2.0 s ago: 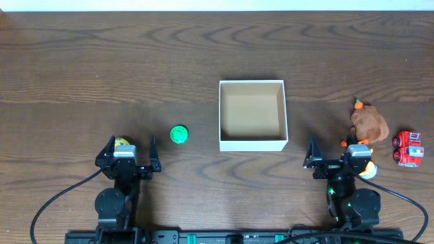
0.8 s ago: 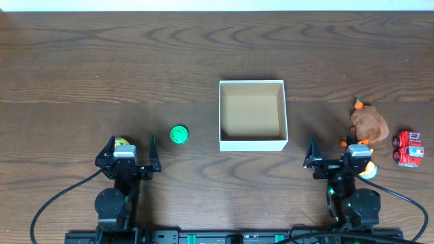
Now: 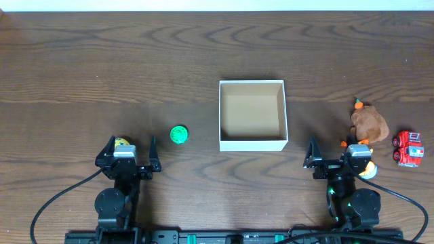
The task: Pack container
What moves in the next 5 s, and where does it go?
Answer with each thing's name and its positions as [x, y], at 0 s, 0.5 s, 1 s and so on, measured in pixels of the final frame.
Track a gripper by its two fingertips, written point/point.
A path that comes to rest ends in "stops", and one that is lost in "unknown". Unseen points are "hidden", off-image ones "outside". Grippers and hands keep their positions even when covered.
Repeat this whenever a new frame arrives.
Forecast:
robot's left gripper: [115, 137]/[152, 138] [115, 137]/[151, 138] [109, 133]/[146, 131] [110, 129]/[148, 126] [114, 130]/[152, 128] stops
robot's right gripper: [312, 137]/[346, 136] [311, 137]/[346, 136] [319, 130]/[355, 132] [372, 112]/[415, 123] [397, 115]/outside [400, 130]/outside [403, 141]/outside [399, 145]/[427, 156] [404, 146]/[425, 153] [405, 146]/[420, 151] [406, 144]/[419, 149]

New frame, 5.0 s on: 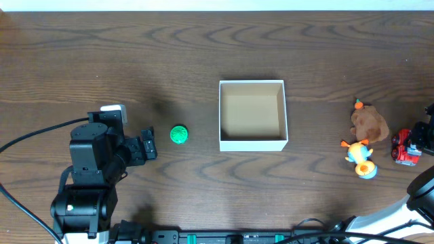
red toy fire truck: [406, 147] [406, 115] [324, 77] [284, 91] [265, 113] [266, 111] stops
brown capybara plush: [369, 123] [369, 123] [369, 123] [369, 123] [369, 123] [369, 123] [369, 123] [367, 108] [365, 91] [363, 73] [312, 84]
robot's right gripper: [406, 144]/[419, 149] [408, 118]/[421, 124] [325, 66]/[340, 68] [267, 96]/[281, 99] [260, 109]/[272, 112] [256, 107]/[277, 111] [272, 63]/[309, 69] [362, 101]/[397, 111] [366, 123]/[372, 125] [376, 77]/[380, 79] [269, 78]/[273, 79]

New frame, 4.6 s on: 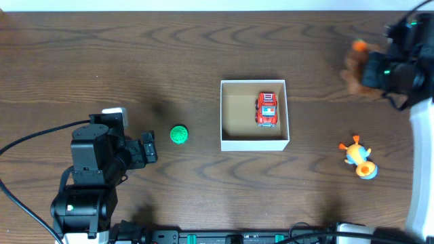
brown capybara plush: [363, 69] [299, 87] [248, 103] [244, 107] stops
yellow and blue toy duck: [360, 159] [360, 159] [360, 159] [360, 159] hidden [360, 159] [360, 160] [361, 161] [323, 88] [269, 107] [260, 130]
robot's right gripper: [363, 69]/[367, 70] [259, 86]/[264, 87] [246, 102]/[250, 103] [238, 104]/[255, 108] [276, 63]/[311, 76] [373, 115]/[406, 139] [343, 146]/[370, 161] [354, 153]/[354, 153] [327, 87]/[327, 87] [261, 105]/[261, 105] [259, 124]/[260, 124]

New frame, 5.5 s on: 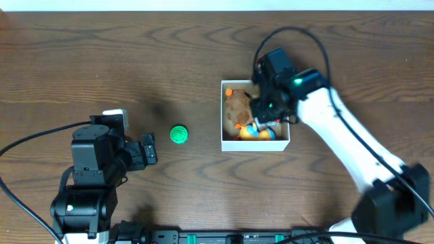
yellow ball with blue marks: hidden hidden [119, 149] [119, 149] [119, 149] [123, 150] [127, 123] hidden hidden [233, 132] [233, 132]
robot's left gripper: [115, 137]/[152, 135] [113, 137]/[150, 134] [75, 139]/[110, 121] [98, 150]/[128, 134] [110, 157]/[136, 144] [118, 155]/[130, 148] [131, 110]/[145, 107] [219, 111]/[231, 115] [225, 123]/[248, 134] [193, 111]/[223, 120] [143, 112]/[177, 105]
robot's right gripper: [254, 115]/[274, 109] [342, 88]/[377, 102] [332, 122]/[362, 138] stops

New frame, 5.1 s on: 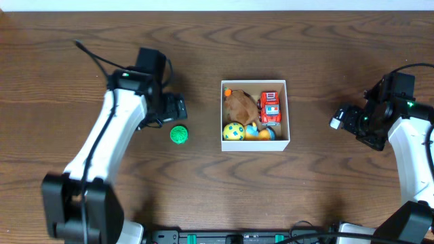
green round toy: [178, 134] [178, 134] [177, 135] [175, 136] [172, 138] [171, 141] hidden hidden [266, 131] stops
robot's left gripper: [148, 122]/[181, 115] [157, 136]/[187, 131] [159, 138]/[188, 133] [164, 137]/[183, 134] [165, 140]/[180, 138] [172, 126]/[188, 125] [245, 106]/[260, 114] [250, 116]/[274, 130] [195, 85]/[230, 95] [120, 73]/[158, 69] [117, 99]/[159, 100]
robot's right gripper: [331, 122]/[360, 138] [331, 122]/[361, 138] [331, 122]/[360, 138] [331, 122]/[361, 138] [331, 122]/[360, 138] [331, 122]/[361, 138] [331, 122]/[360, 138] [331, 122]/[360, 139] [322, 111]/[354, 122] [300, 66]/[336, 66] [334, 86]/[378, 92]

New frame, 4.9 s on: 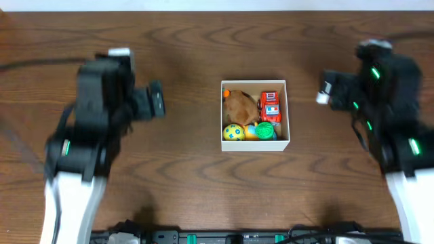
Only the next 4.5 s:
robot's left gripper: [118, 88]/[159, 88] [118, 155]/[157, 156] [118, 159]/[156, 159] [118, 159]/[156, 159] [118, 159]/[156, 159] [118, 159]/[156, 159] [118, 159]/[156, 159] [118, 159]/[156, 160] [114, 149]/[151, 149] [115, 137]/[152, 138]
robot's right gripper: [325, 74]/[366, 79] [340, 149]/[381, 158] [340, 159]/[381, 167] [337, 170]/[377, 178] [318, 151]/[354, 152] [313, 135]/[350, 133] [309, 138]/[345, 135] stops

